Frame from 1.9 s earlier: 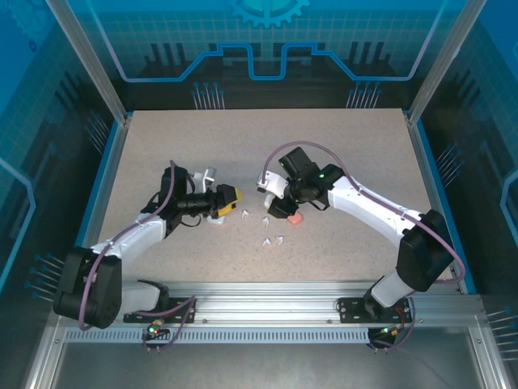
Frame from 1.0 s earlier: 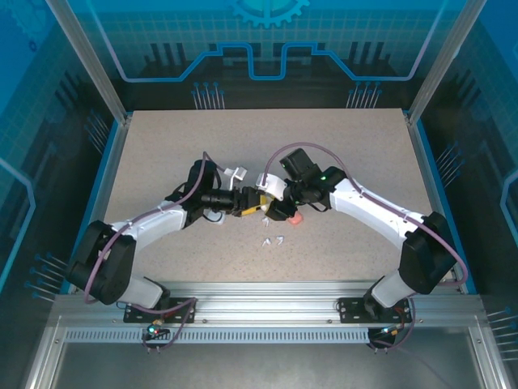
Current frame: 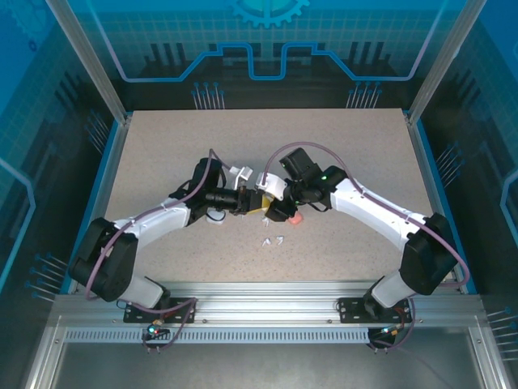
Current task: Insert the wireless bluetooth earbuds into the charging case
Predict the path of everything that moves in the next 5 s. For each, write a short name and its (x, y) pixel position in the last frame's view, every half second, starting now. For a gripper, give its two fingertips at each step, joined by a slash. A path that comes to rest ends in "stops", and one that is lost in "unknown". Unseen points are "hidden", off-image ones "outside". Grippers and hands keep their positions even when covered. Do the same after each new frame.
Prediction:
white earbud charging case: (268, 203) (263, 200) (258, 198) (258, 200) (259, 202) (259, 205) (259, 206) (259, 207) (259, 207) (258, 206) (251, 205)
robot's left gripper: (266, 207)/(268, 206) (259, 195)/(261, 197) (253, 198)/(255, 202) (253, 200)/(255, 205) (254, 202)/(256, 207) (255, 203)/(257, 211) (257, 207)/(259, 212) (258, 208)/(259, 213) (257, 207)/(259, 212) (259, 210)/(260, 215) (251, 207)/(254, 212)
robot's right gripper: (268, 213)/(272, 200) (280, 214)/(290, 189) (275, 212)/(282, 189) (263, 211)/(266, 192) (266, 208)/(267, 201) (267, 208)/(268, 203) (266, 211)/(267, 203) (265, 211)/(268, 194) (267, 208)/(271, 191) (270, 199)/(275, 183) (282, 198)/(290, 184)

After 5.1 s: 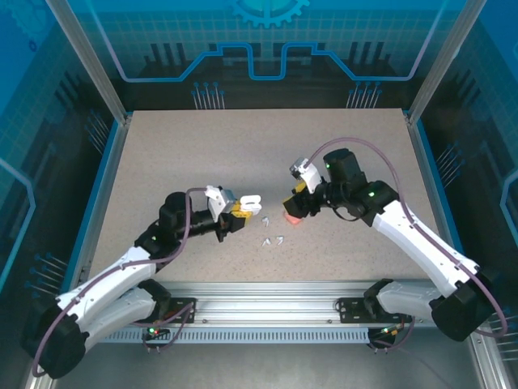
white wireless earbud: (280, 240) (280, 240) hidden hidden hidden hidden hidden hidden hidden (263, 209) (259, 211)
robot's right gripper: (284, 204)/(293, 193) (280, 236)/(291, 231) (275, 238)/(285, 235) (275, 240)/(283, 237) (276, 242)/(283, 239) (278, 241)/(283, 239) (277, 232)/(281, 230) (282, 206)/(286, 202) (274, 203)/(277, 197) (268, 206)/(270, 200) (266, 207)/(268, 201)

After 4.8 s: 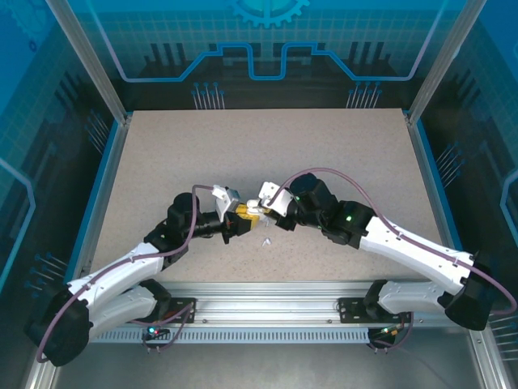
white earbud charging case: (257, 209) (257, 209) (255, 207) (254, 205) (246, 203) (236, 202) (236, 203) (236, 203) (236, 203) (239, 204) (243, 204)
white wireless earbud: (260, 210) (258, 211) (259, 209) (259, 207) (251, 205) (242, 203) (242, 204) (242, 204) (242, 204) (244, 205) (246, 206)
robot's left gripper: (256, 213)/(258, 218) (256, 214)/(258, 218) (256, 214)/(258, 218) (255, 211)/(257, 215) (241, 205)/(244, 210) (236, 206)/(239, 211) (236, 207)/(239, 212) (236, 207)/(239, 212) (236, 207)/(239, 212) (236, 208)/(239, 213) (243, 208)/(246, 213)
robot's right gripper: (266, 207)/(269, 201) (265, 208)/(268, 202) (263, 212)/(266, 204) (270, 207)/(279, 190) (282, 207)/(296, 197) (268, 240)/(278, 232) (261, 241)/(269, 235) (263, 243)/(270, 238) (265, 242)/(269, 239) (268, 237)/(271, 234) (277, 211)/(280, 207)

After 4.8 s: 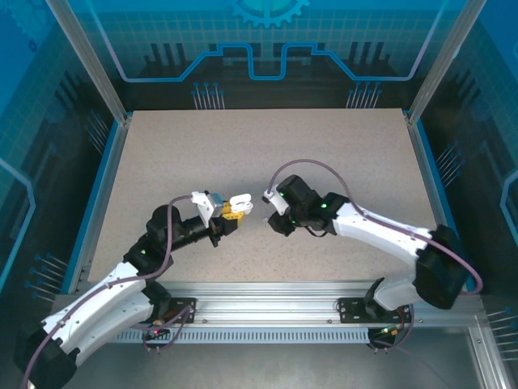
white earbud charging case: (240, 204) (248, 205) (254, 205) (255, 205) (254, 205) (254, 205) (254, 204) (255, 202) stops
white wireless earbud: (246, 206) hidden hidden hidden hidden hidden hidden hidden (261, 202) hidden hidden
robot's left gripper: (240, 209)/(243, 213) (249, 210)/(251, 214) (254, 209)/(256, 214) (255, 210)/(257, 215) (254, 210)/(256, 214) (254, 211)/(256, 215) (254, 209)/(256, 214) (255, 205)/(257, 210) stops
robot's right gripper: (273, 222)/(276, 218) (277, 203)/(281, 197) (260, 202)/(263, 196) (255, 205)/(258, 199) (253, 205)/(256, 199) (251, 209)/(254, 201) (255, 207)/(263, 192) (272, 196)/(292, 175) (266, 197)/(286, 176) (262, 199)/(281, 180) (259, 199)/(277, 179)

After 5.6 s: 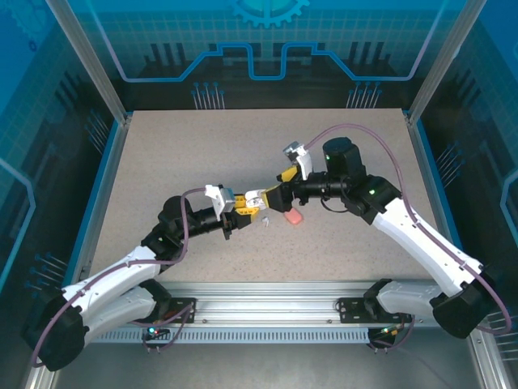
white earbud charging case: (256, 199) (256, 199) (257, 204) (258, 209) (260, 210) (260, 210) (270, 205) (281, 200) (286, 197) (284, 197) (281, 196)
robot's left gripper: (256, 203)/(258, 209) (256, 203)/(258, 208) (256, 203)/(258, 209) (257, 208)/(259, 214) (259, 210)/(260, 215) (259, 210)/(261, 215) (259, 210)/(261, 217) (248, 202)/(257, 224) (240, 200)/(251, 221) (237, 199)/(250, 219) (231, 194)/(247, 213)
robot's right gripper: (263, 195)/(278, 179) (255, 207)/(263, 196) (259, 206)/(267, 192) (274, 213)/(280, 190) (268, 218)/(270, 200) (267, 215)/(268, 206) (267, 214)/(268, 208) (280, 206)/(282, 202) (287, 199)/(290, 198) (281, 197)/(285, 197) (283, 197)/(295, 193)

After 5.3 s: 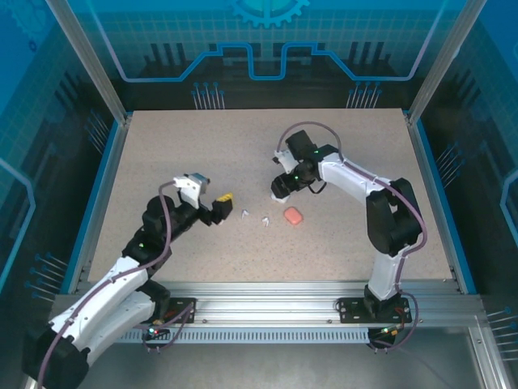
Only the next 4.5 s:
pale blue-white charging case: (215, 217) (215, 217) (215, 217) (215, 217) hidden hidden hidden hidden hidden (265, 202)
robot's left gripper: (209, 181)/(231, 194) (162, 192)/(187, 183) (147, 211)/(169, 192) (144, 221)/(164, 199) (145, 221)/(164, 199) (145, 221)/(164, 198) (145, 221)/(164, 198) (161, 208)/(179, 190) (208, 193)/(218, 189) (243, 196)/(249, 199)
robot's right gripper: (277, 192)/(292, 184) (249, 184)/(269, 165) (225, 199)/(242, 177) (214, 218)/(226, 195) (212, 230)/(221, 208) (215, 230)/(222, 213) (216, 226)/(220, 215) (230, 214)/(235, 203) (263, 213)/(268, 202) (268, 210)/(272, 198)

